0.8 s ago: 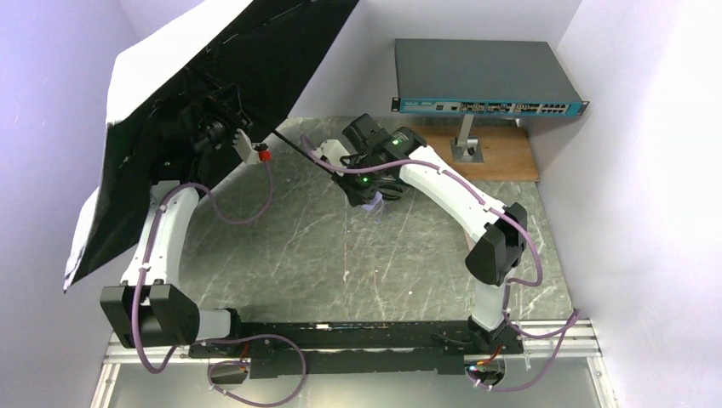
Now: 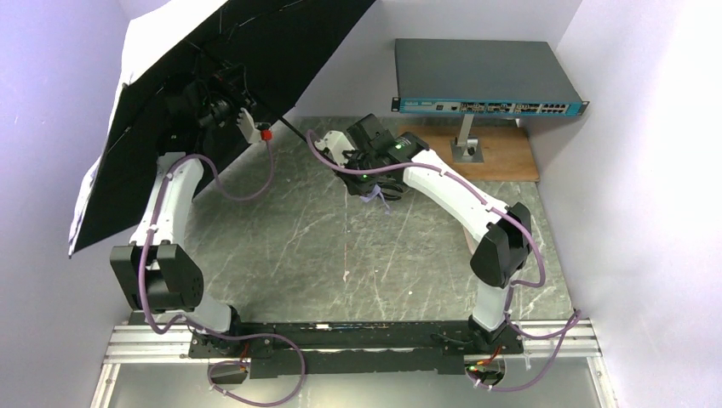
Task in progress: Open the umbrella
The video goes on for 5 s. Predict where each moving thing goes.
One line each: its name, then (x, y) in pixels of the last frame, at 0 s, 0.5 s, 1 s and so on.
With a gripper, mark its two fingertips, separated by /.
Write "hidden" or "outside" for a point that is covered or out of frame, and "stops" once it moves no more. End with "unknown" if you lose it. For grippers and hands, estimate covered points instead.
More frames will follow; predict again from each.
lavender umbrella with black lining: (206, 82) (206, 78) (188, 94) (178, 118) (188, 132) (191, 130) (187, 121) (194, 110) (195, 108) (177, 116) (219, 127)
robot's left gripper: (236, 66)/(236, 68) (237, 61)/(237, 63) (229, 62)/(229, 64) (225, 99)/(222, 111) (263, 140)/(259, 151) (207, 106)/(206, 112) (208, 91)/(207, 95) (219, 81)/(218, 84) (221, 76)/(220, 79) (205, 72)/(202, 85) (249, 119)/(255, 152)
robot's right gripper: (352, 196)/(353, 195) (352, 194)/(352, 193) (348, 185)/(348, 184) (335, 195)/(335, 194) (332, 205)/(332, 203) (341, 209)/(341, 208) (338, 202)/(339, 201) (343, 198)/(344, 196) (342, 193)/(343, 191) (329, 194)/(330, 192) (327, 220)/(327, 220)

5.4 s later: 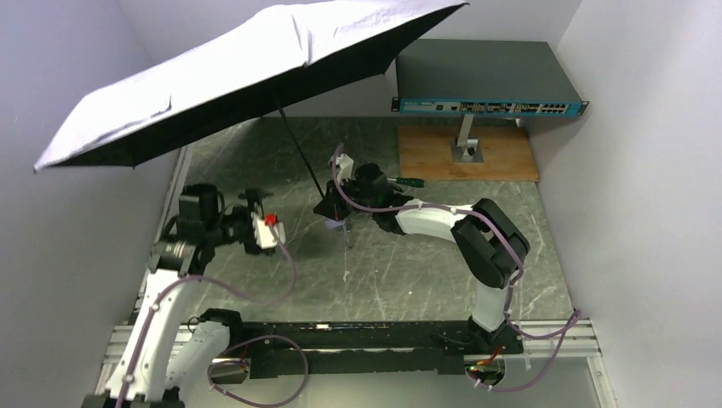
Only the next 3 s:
lavender umbrella with black lining: (255, 92) (261, 120) (257, 108) (272, 121) (225, 159) stops
robot's left gripper: (272, 194)/(279, 231) (259, 235)/(271, 271) (239, 243)/(260, 275) (229, 254)/(252, 286) (224, 259)/(244, 290) (211, 249)/(232, 275) (209, 220)/(232, 242)
robot's right gripper: (315, 209)/(315, 209) (293, 211)/(305, 206) (274, 195)/(275, 194) (275, 202)/(292, 197) (309, 225)/(329, 208) (357, 221)/(379, 198) (399, 221)/(425, 198)

